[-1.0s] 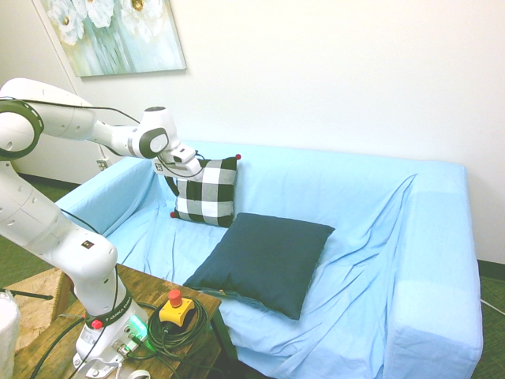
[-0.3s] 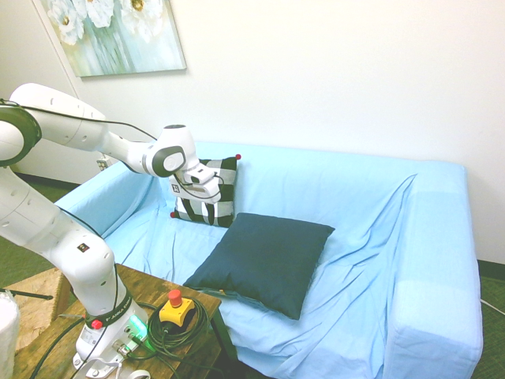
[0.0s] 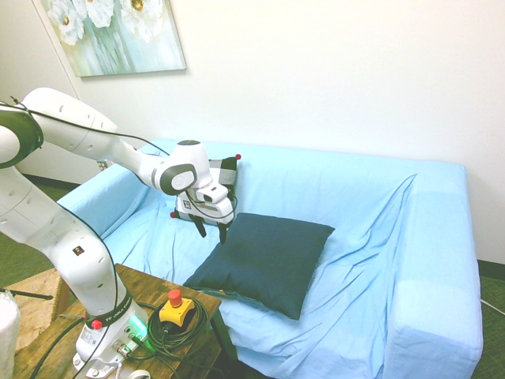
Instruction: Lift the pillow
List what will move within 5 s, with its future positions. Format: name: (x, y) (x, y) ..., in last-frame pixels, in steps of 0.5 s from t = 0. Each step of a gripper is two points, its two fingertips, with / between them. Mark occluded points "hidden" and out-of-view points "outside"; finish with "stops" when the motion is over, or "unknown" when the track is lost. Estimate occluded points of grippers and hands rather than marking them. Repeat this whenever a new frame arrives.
teal striped pillow: (264, 261) (264, 261) (264, 261) (264, 261) (265, 260) (267, 255) (273, 233) (279, 211) (284, 199) (287, 194) (289, 191)
gripper: (222, 239)/(205, 233) (233, 271)/(216, 263) (235, 293)/(218, 284) (235, 305)/(219, 296) (249, 291)/(233, 282) (259, 273)/(243, 264) (274, 233)/(257, 226) (282, 193)/(265, 189) (290, 166)/(273, 163) (294, 157)/(278, 154) (296, 149)/(280, 146)

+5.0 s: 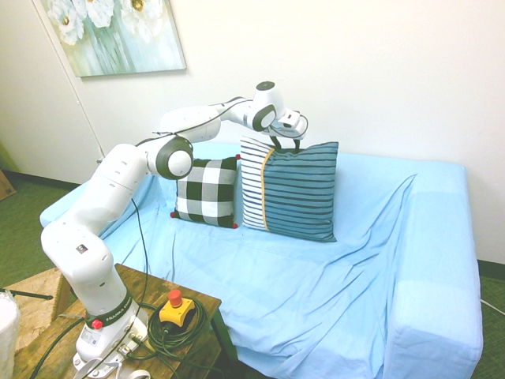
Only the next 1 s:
gripper: (296, 149)/(280, 146) (288, 144)/(271, 142) (267, 163)/(250, 160)

